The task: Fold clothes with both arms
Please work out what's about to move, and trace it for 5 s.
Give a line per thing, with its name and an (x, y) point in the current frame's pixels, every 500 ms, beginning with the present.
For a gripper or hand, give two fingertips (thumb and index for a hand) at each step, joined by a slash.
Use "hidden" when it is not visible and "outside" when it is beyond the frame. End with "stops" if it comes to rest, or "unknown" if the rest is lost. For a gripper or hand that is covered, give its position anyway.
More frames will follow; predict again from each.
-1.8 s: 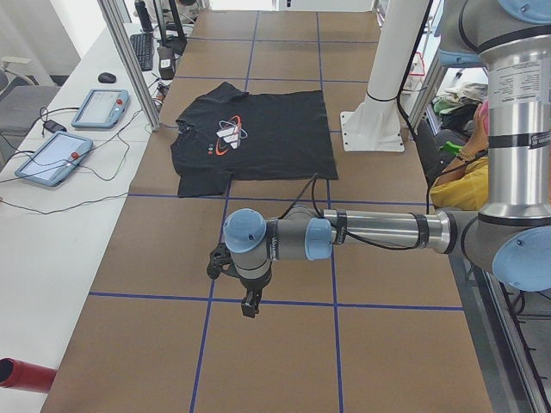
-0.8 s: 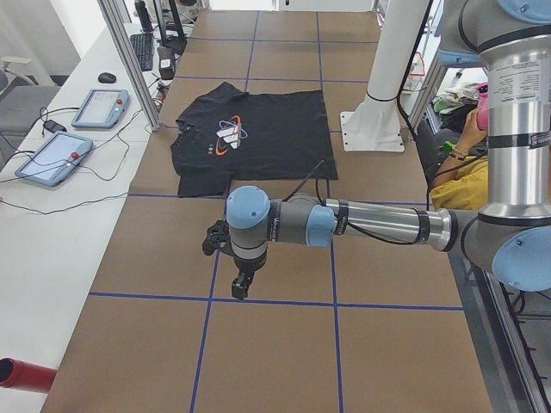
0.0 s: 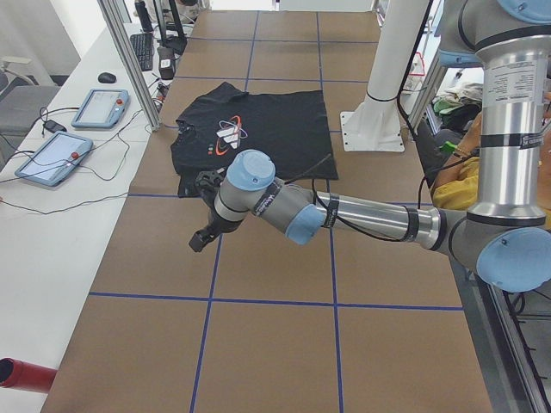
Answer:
hand on the right: outside (519, 114)/(520, 100) (525, 107)/(525, 93) (532, 99)/(531, 86) (538, 91)/(537, 79) (539, 90)/(537, 79) (538, 89)/(536, 79) outside outside outside outside
robot's left gripper: (200, 250)/(226, 232) (165, 211)/(193, 196) (183, 187)/(205, 172) (188, 183)/(210, 168) (189, 185)/(211, 170) (189, 189)/(210, 174) (188, 192)/(210, 177) stops
robot's right gripper: (278, 3)/outside (266, 5)/outside (251, 17)/(247, 11) (235, 40)/(234, 33) (224, 73)/(226, 66) (226, 84)/(228, 77) (225, 88)/(226, 82) (224, 85)/(225, 84) (224, 84)/(224, 84) (221, 81)/(221, 81) (213, 85)/(213, 85)

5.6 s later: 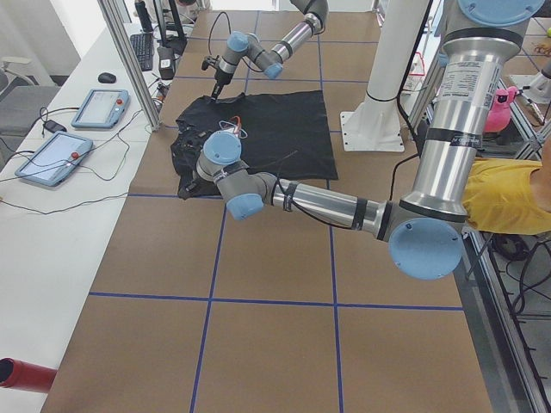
hand on the right: outside outside outside outside outside (536, 123)/(542, 117) (532, 115)/(535, 103) (529, 108)/(528, 89) (523, 111)/(523, 85) (523, 114)/(524, 88) (527, 113)/(527, 92)
robot's left gripper: (188, 194)/(210, 178) (188, 194)/(209, 179) (180, 185)/(201, 170) (172, 167)/(188, 151) (167, 177)/(182, 162) (170, 191)/(181, 176) (175, 194)/(181, 181) (175, 196)/(180, 185) (176, 198)/(180, 188) (176, 195)/(179, 190) (176, 190)/(176, 190)
robot's right gripper: (212, 102)/(212, 102) (214, 109)/(215, 107) (213, 105)/(217, 96) (213, 84)/(216, 76) (230, 62)/(231, 54) (237, 56)/(237, 48) stops

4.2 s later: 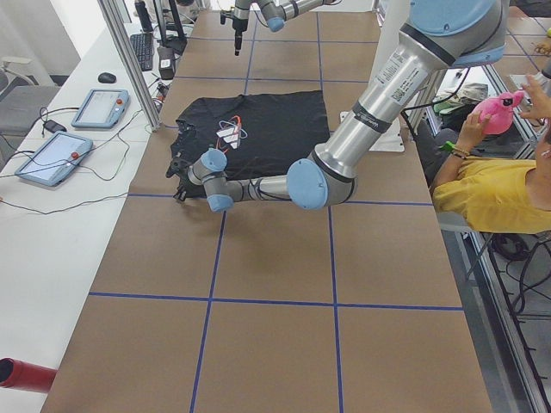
hand on the right: (520, 114)/(522, 86) (525, 113)/(525, 90) (529, 113)/(529, 94) (533, 112)/(531, 96) outside outside outside outside (531, 105)/(538, 93) (534, 103)/(538, 90) (536, 102)/(537, 88)
robot's left gripper: (176, 197)/(180, 188) (177, 193)/(178, 192) (175, 183)/(175, 183) (178, 167)/(178, 167) (185, 160)/(185, 160) (195, 149)/(195, 149) (202, 137)/(202, 137) (202, 137)/(202, 137) (203, 134)/(207, 121) (221, 131)/(228, 113) (246, 152)/(253, 132)
robot's right gripper: (237, 56)/(237, 48) (237, 56)/(237, 48) (237, 56)/(237, 48) (237, 56)/(237, 48) (237, 56)/(237, 48) (237, 56)/(236, 48) (237, 56)/(237, 48) (237, 56)/(237, 48) (236, 56)/(236, 48) (240, 57)/(241, 50) (262, 65)/(264, 59)

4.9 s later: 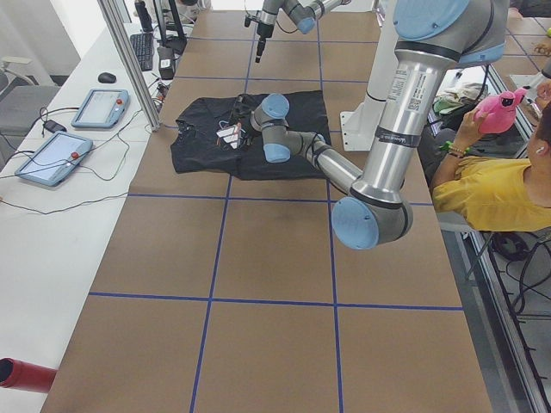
pink plush toy: (498, 113) (497, 113) (496, 113) (495, 113) (495, 109) (496, 105) (493, 107) (489, 115) (490, 125) (490, 134) (485, 138)
hand on the left: (484, 119)/(476, 110) (484, 119)/(476, 110) (484, 119)/(475, 110) (485, 120)/(475, 109) (487, 122)/(474, 107) (490, 125)/(472, 104) (491, 125)/(471, 105) (490, 124)/(470, 108) (483, 127)/(474, 112) (477, 137)/(474, 125) (474, 158)/(466, 152)
hand on the right: (536, 102)/(538, 88) (534, 102)/(534, 88) (533, 102)/(530, 88) (529, 104)/(526, 88) (520, 112)/(519, 89) (512, 120)/(513, 89) (505, 122)/(508, 93) (501, 122)/(504, 101) (502, 131)/(504, 114) (498, 140)/(500, 126) (481, 146)/(483, 133)
robot's left gripper: (240, 145)/(247, 126) (275, 173)/(279, 153) (315, 184)/(316, 165) (336, 186)/(336, 167) (339, 181)/(338, 166) (338, 181)/(338, 169) (337, 179)/(337, 171) (335, 179)/(334, 172) stops
robot's right gripper: (256, 63)/(258, 57) (288, 72)/(288, 66) (310, 75)/(309, 68) (316, 78)/(315, 71) stops

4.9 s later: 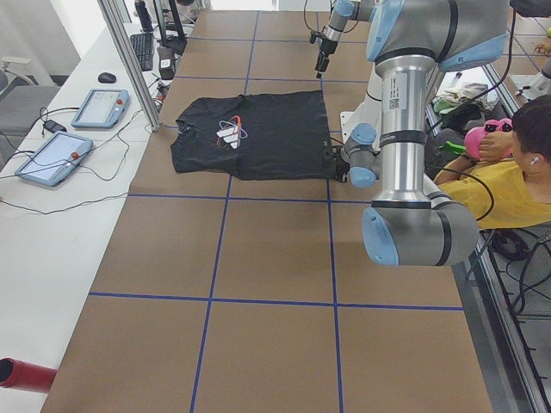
black printed T-shirt: (254, 136) (254, 136) (254, 136) (254, 136) (254, 136) (254, 136) (254, 136) (254, 136) (254, 136) (262, 134) (277, 130)
pink plush toy: (486, 139) (479, 134) (473, 129) (466, 125) (459, 122) (453, 119) (451, 118) (450, 117) (448, 117) hidden hidden
hand on the left: (474, 159)/(467, 153) (475, 153)/(464, 147) (475, 146)/(462, 140) (475, 141)/(461, 135) outside outside outside outside outside outside outside
hand on the right: (482, 148)/(486, 134) (476, 139)/(475, 126) (471, 130)/(465, 118) (467, 124)/(457, 113) outside outside outside outside outside outside outside
robot's left gripper: (335, 177)/(335, 177) (334, 175)/(334, 175) (334, 170)/(334, 170) (334, 169)/(334, 169) (334, 169)/(334, 169) (334, 169)/(334, 168) (335, 168)/(335, 168) (335, 168)/(335, 168) (335, 168)/(335, 168) (336, 165)/(336, 165) (346, 148)/(345, 148)
robot's right gripper: (317, 78)/(316, 71) (320, 81)/(319, 73) (324, 87)/(323, 78) (324, 94)/(323, 86) (321, 92)/(320, 87) (320, 93)/(319, 88) (320, 93)/(320, 90) (320, 94)/(319, 91) (318, 93)/(318, 91) (318, 90)/(318, 90) (329, 79)/(329, 79)

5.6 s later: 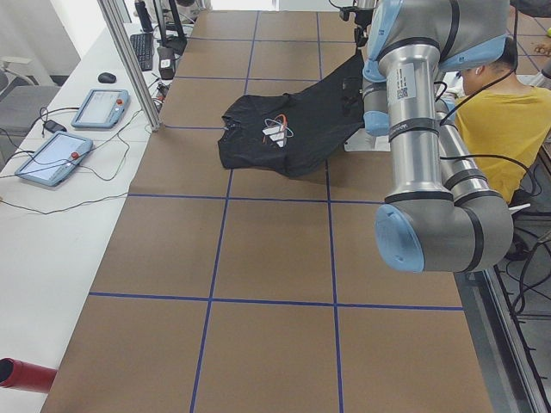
black printed T-shirt: (294, 125) (286, 127) (278, 130) (271, 131) (268, 131) (264, 131) (259, 131) (255, 132) (251, 134) stops
robot's left gripper: (369, 123)/(369, 123) (350, 125)/(350, 125) (296, 131)/(296, 131) (261, 133)/(261, 133) (242, 141)/(243, 140) (231, 149)/(231, 149) (222, 159)/(222, 158) (215, 168)/(215, 168) (206, 167)/(206, 167) (203, 168)/(203, 168) (202, 172)/(203, 171)
robot's right gripper: (357, 56)/(357, 56) (343, 52)/(343, 52) (318, 61)/(318, 61) (293, 65)/(293, 65) (266, 69)/(266, 69) (244, 72)/(244, 72) (229, 81)/(229, 81) stops

